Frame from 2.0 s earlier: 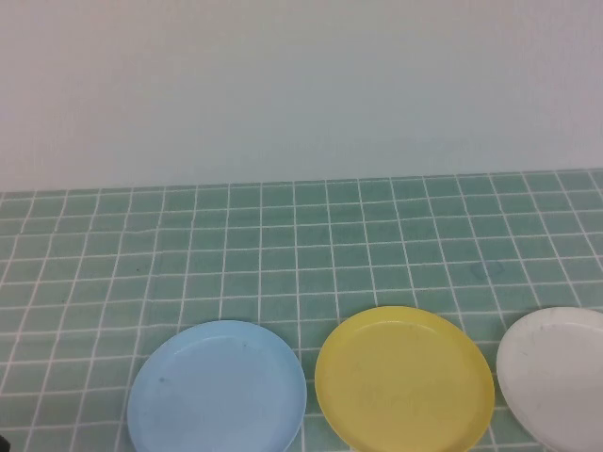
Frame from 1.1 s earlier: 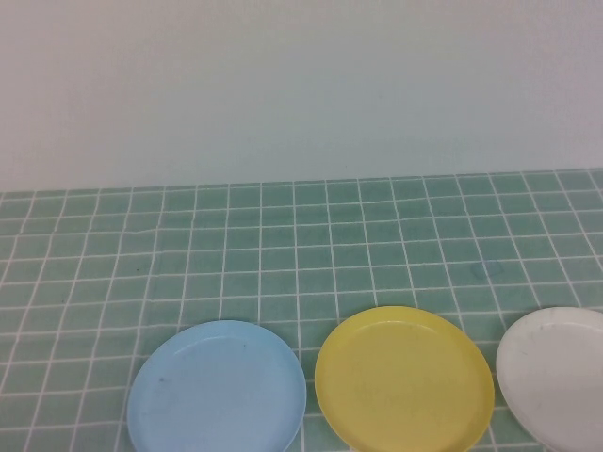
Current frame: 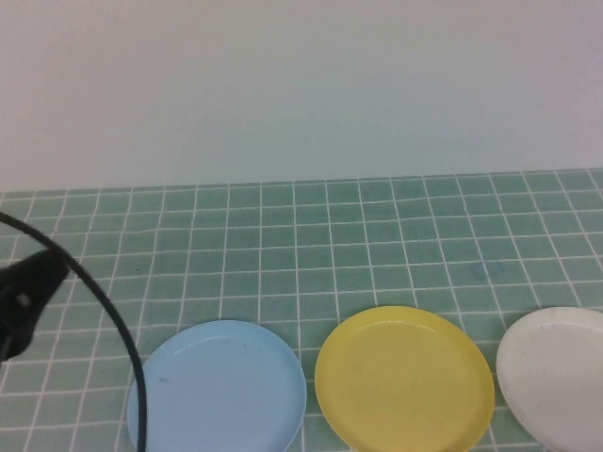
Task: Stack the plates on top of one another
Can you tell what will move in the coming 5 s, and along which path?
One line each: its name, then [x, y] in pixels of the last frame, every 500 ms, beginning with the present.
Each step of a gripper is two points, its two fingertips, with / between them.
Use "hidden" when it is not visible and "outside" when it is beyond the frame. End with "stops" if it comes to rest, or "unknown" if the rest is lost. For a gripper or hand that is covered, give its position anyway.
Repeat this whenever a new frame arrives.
light blue plate: [217, 394] [217, 394] [217, 394] [217, 394] [218, 392] [237, 338] [275, 271] [366, 334] [405, 355] [407, 375] [406, 379]
robot's left gripper: [56, 263]/[56, 263] [112, 316]/[113, 316] [107, 387]/[140, 371] [112, 394]/[143, 376] [136, 396]/[158, 382] [148, 390]/[149, 389] [176, 276]/[176, 275] [281, 326]/[282, 326] [317, 333]/[318, 333] [321, 328]/[338, 326] [356, 302]/[356, 302]

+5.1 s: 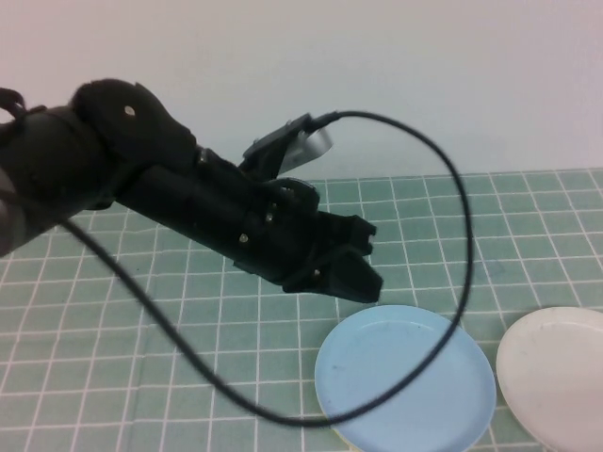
robot's left gripper: [374, 293]/[374, 293] [463, 204]/[463, 204] [307, 120]/[307, 120] [30, 130]/[30, 130] outside outside outside outside stops

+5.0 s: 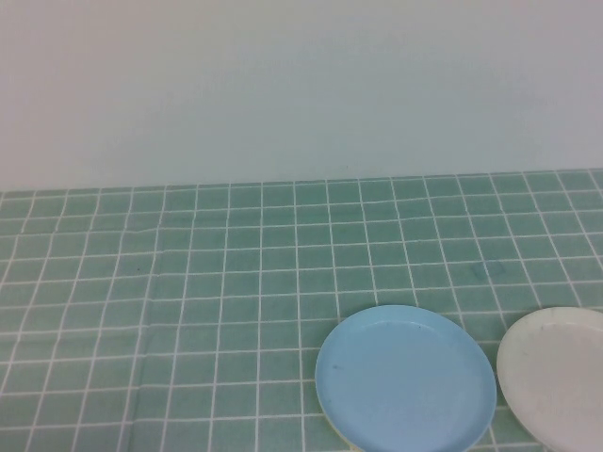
white plate: [590, 382] [590, 382] [590, 382] [590, 382] [590, 382] [590, 382] [590, 382] [583, 384] [587, 303] [503, 246] [419, 327]
robot's right gripper: outside outside outside outside outside outside outside outside outside [591, 228]/[592, 228] [478, 290]/[479, 290]

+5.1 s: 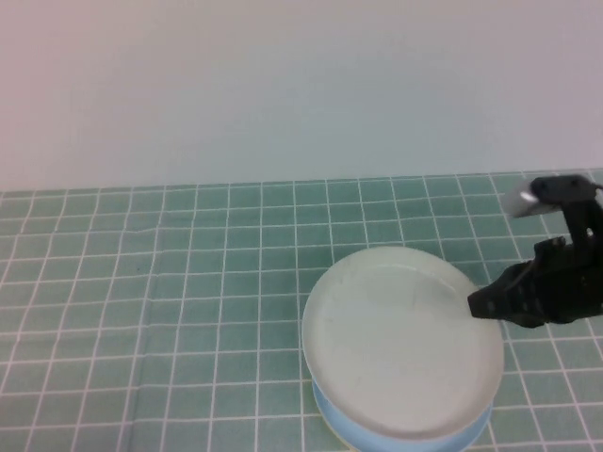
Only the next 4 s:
white plate: [402, 343] [405, 372] [403, 377] stops
robot's right gripper: [475, 304]/[475, 304] [468, 336]/[476, 334] [476, 293]/[494, 286] [574, 178]/[574, 178] [591, 166]/[591, 166] outside outside outside outside

